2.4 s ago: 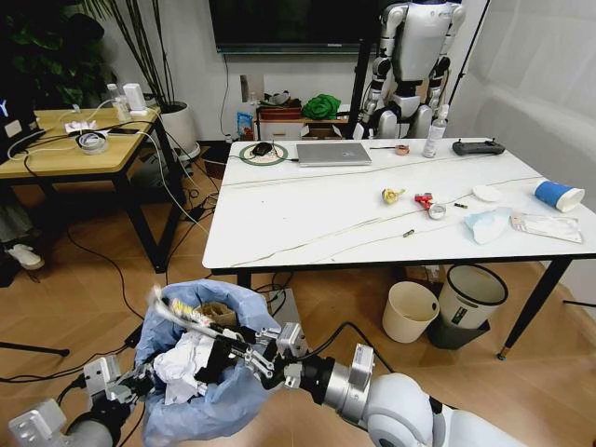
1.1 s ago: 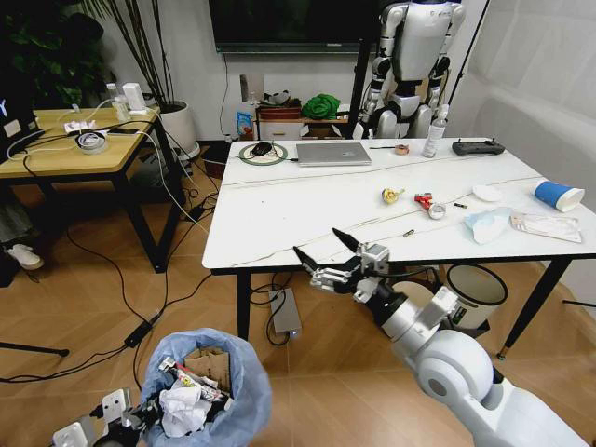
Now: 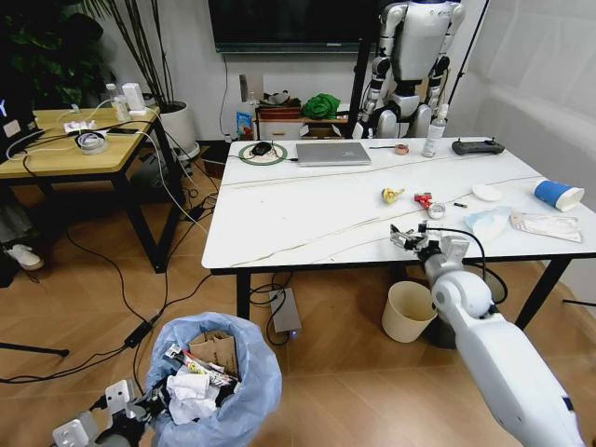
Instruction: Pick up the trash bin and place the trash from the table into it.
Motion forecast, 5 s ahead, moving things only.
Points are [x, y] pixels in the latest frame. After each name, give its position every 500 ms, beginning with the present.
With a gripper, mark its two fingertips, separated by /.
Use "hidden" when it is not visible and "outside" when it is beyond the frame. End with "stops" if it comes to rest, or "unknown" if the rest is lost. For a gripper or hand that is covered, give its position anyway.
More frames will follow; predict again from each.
trash bin with blue liner: [213, 384] [210, 381] [209, 379] [221, 373] [227, 370] [229, 367] [232, 367] [240, 370] [251, 373] [257, 374] [258, 374]
long printed snack wrapper: [200, 367] [197, 363] [196, 361] [209, 352] [215, 349] [217, 344] [222, 346] [233, 352] [247, 359] [256, 363] [256, 363]
small battery: [409, 233] [409, 233] [409, 233] [378, 221] [277, 269] [228, 309] hidden hidden hidden hidden hidden
yellow snack wrapper: [392, 196] [392, 196] [392, 196] [392, 196] [392, 196] [392, 196] [392, 196] [392, 196] [392, 196] [387, 196] [374, 196]
crushed red soda can: [429, 205] [429, 205] [429, 205] [429, 205] [429, 205] [429, 205] [429, 205] [429, 205] [429, 205] [424, 205] [411, 206]
light blue face mask: [488, 224] [488, 224] [488, 224] [488, 224] [488, 224] [488, 224] [488, 224] [488, 224] [488, 224] [482, 225] [468, 225]
blue and white paper cup: [559, 196] [559, 196] [559, 196] [559, 196] [559, 196] [559, 196] [559, 196] [559, 196] [559, 196] [554, 196] [541, 196]
robot's left gripper: [164, 382]/[164, 381] [160, 378]/[160, 378] [159, 375]/[159, 375] [170, 368]/[170, 368] [184, 360]/[184, 360] [177, 354]/[178, 354] [179, 351]/[179, 351] [192, 344]/[192, 344] [217, 352]/[217, 352] stops
robot's right gripper: [425, 230]/[394, 227] [425, 235]/[401, 233] [411, 236]/[404, 236] [385, 230]/[385, 230] [280, 260]/[280, 260] [232, 311]/[231, 312] [259, 273]/[241, 288] [403, 242]/[372, 245] [439, 273]/[406, 279] [436, 276]/[404, 280] [431, 278]/[400, 282]

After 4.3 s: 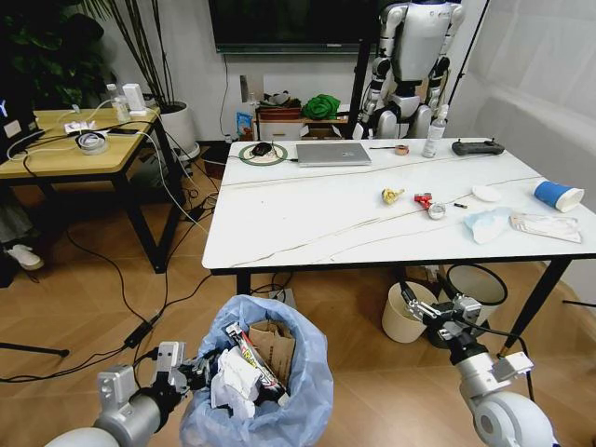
trash bin with blue liner: [257, 374] [258, 374] [258, 374] [259, 373] [257, 373] [246, 372] [241, 372] [239, 369] stops
long printed snack wrapper: [256, 363] [256, 363] [256, 363] [257, 362] [253, 361] [239, 358] [236, 359] [233, 354] [232, 352] stops
yellow snack wrapper: [392, 196] [379, 196] [366, 197] [350, 197] [336, 196] [330, 196] stops
crushed red soda can: [429, 205] [416, 205] [403, 206] [386, 206] [372, 206] [367, 206] stops
light blue face mask: [488, 224] [474, 225] [459, 225] [442, 225] [427, 225] [420, 225] stops
blue and white paper cup: [559, 196] [546, 196] [532, 197] [517, 197] [504, 196] [497, 196] stops
robot's left gripper: [216, 351]/[216, 351] [216, 352]/[216, 352] [216, 352]/[216, 352] [216, 351]/[216, 351] [214, 352]/[214, 352] [196, 352]/[196, 352] [192, 354]/[193, 354] [188, 350]/[188, 350] [187, 348]/[187, 348] stops
robot's right gripper: [436, 277]/[404, 281] [434, 276]/[403, 280] [429, 277]/[399, 282] [429, 277]/[399, 282] [426, 272]/[396, 278] [410, 221]/[379, 223] [390, 187]/[362, 183] [343, 191]/[317, 187] [340, 193]/[315, 192] [339, 197]/[315, 197] [336, 197]/[321, 197]

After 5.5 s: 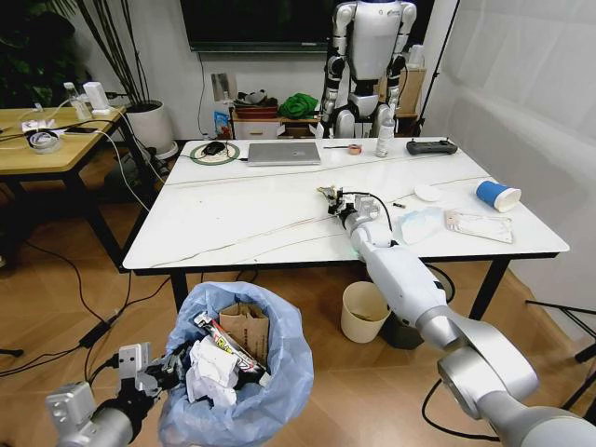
yellow snack wrapper: [327, 193] [282, 235] [237, 278] [210, 315] [251, 332] [252, 333] [253, 333] [253, 333] [252, 331] stops
crushed red soda can: [367, 206] [367, 206] [367, 206] [367, 206] [367, 206] [367, 206] [367, 206] [367, 206] [367, 205] [350, 192] [330, 175]
robot's right gripper: [332, 197]/[330, 197] [321, 191]/[321, 191] [254, 237]/[254, 237] [229, 311]/[227, 316] [258, 283]/[245, 308] [346, 194]/[318, 200] [385, 210]/[357, 210] [377, 209]/[353, 209] [372, 209]/[360, 209] [376, 199]/[363, 200] [340, 183]/[327, 186]

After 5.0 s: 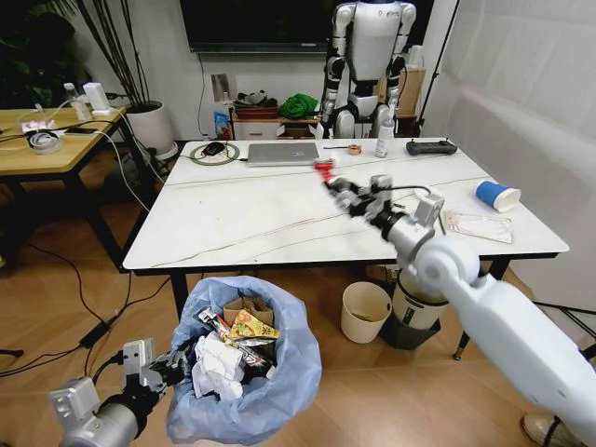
trash bin with blue liner: [245, 360] [239, 358] [240, 357] [236, 364] [229, 370] [230, 366] [231, 362] stops
long printed snack wrapper: [237, 344] [233, 340] [230, 340] [224, 349] [217, 357] [219, 352] [220, 348] stops
yellow snack wrapper: [251, 328] [248, 325] [247, 331] [244, 345] [239, 353] [240, 350] [240, 347] [241, 345] [241, 345] hidden hidden
crushed red soda can: [330, 175] [237, 274] [236, 320] [239, 363] [231, 367] [232, 364] stops
light blue face mask: [420, 225] [420, 225] [420, 225] [420, 225] [420, 225] [419, 225] [416, 222] [415, 220] [368, 221] [304, 254] [251, 307]
robot's left gripper: [192, 340]/[192, 340] [188, 337]/[189, 337] [187, 336]/[187, 336] [189, 352]/[189, 352] [178, 357]/[178, 357] [179, 350]/[179, 350] [180, 347]/[180, 347] stops
robot's right gripper: [340, 183]/[327, 186] [255, 280]/[242, 294] [252, 304]/[236, 324] [282, 249]/[250, 273] [389, 207]/[359, 208] [418, 218]/[389, 217] [412, 218]/[391, 218] [405, 222]/[403, 223] [375, 212]/[375, 212] [262, 251]/[262, 251] [223, 313]/[222, 315]

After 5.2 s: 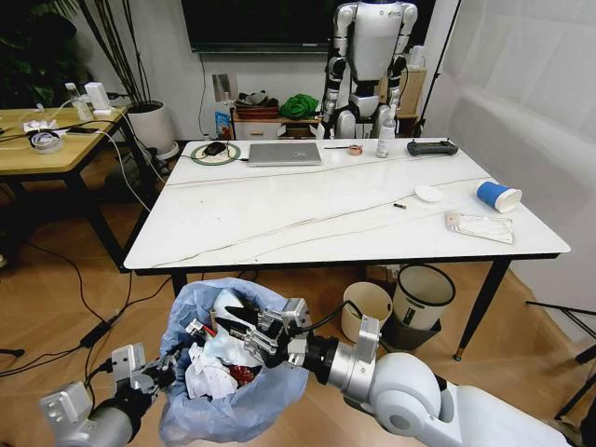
light blue face mask: [230, 329] [237, 346] [239, 349] [241, 349] stops
blue and white paper cup: [497, 196] [497, 196] [497, 196] [497, 196] [497, 196] [497, 196] [483, 196] [464, 196] [445, 196] [425, 195] [415, 195]
robot's right gripper: [231, 313]/[223, 322] [271, 261]/[245, 281] [359, 215]/[327, 219] [413, 224]/[382, 225] [413, 232]/[384, 234] [414, 231]/[385, 233] [418, 231]/[389, 233] [420, 231]/[391, 232] [419, 232]/[391, 233] [419, 231]/[391, 233] [410, 218]/[380, 222]

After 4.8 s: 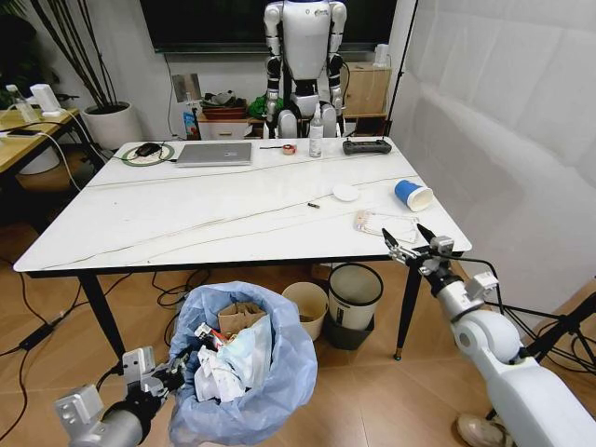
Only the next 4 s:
blue and white paper cup: [413, 195] [416, 195] [416, 195] [416, 195] [416, 195] [416, 195] [381, 193] [293, 190] [234, 249]
robot's right gripper: [417, 228]/[388, 233] [416, 201]/[387, 202] [423, 200]/[396, 198] [424, 203]/[398, 201] [417, 196]/[400, 194] [411, 199]/[408, 199] [411, 191]/[411, 191] [335, 172]/[335, 172] [231, 285]/[231, 285]

